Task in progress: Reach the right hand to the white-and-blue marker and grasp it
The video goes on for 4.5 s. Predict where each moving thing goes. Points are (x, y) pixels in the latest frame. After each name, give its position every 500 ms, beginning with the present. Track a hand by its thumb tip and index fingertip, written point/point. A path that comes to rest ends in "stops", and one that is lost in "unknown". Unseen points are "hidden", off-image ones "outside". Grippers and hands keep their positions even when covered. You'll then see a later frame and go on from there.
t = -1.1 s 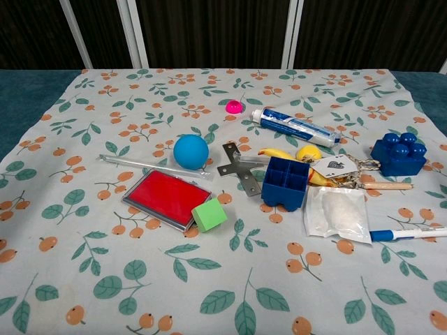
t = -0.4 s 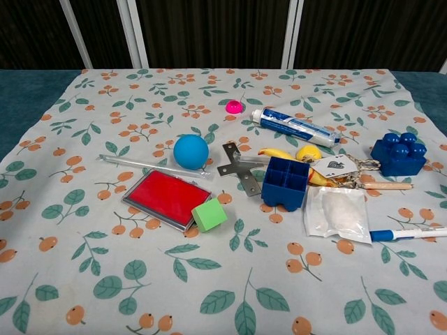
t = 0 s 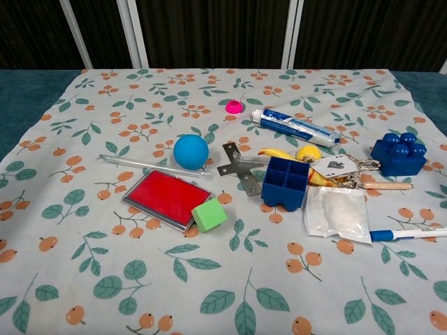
white-and-blue marker: (416, 234) (416, 234) (416, 234) (416, 234) (416, 234) (415, 233) (414, 230) (412, 229) (406, 224) (412, 185)
right robot hand: outside outside (446, 239)/(444, 193) (439, 246)/(420, 208) (425, 240)/(411, 214) (417, 239)/(409, 222) (414, 236)/(408, 224) (411, 235)/(406, 222) (408, 229)/(404, 218) (416, 190)/(413, 180)

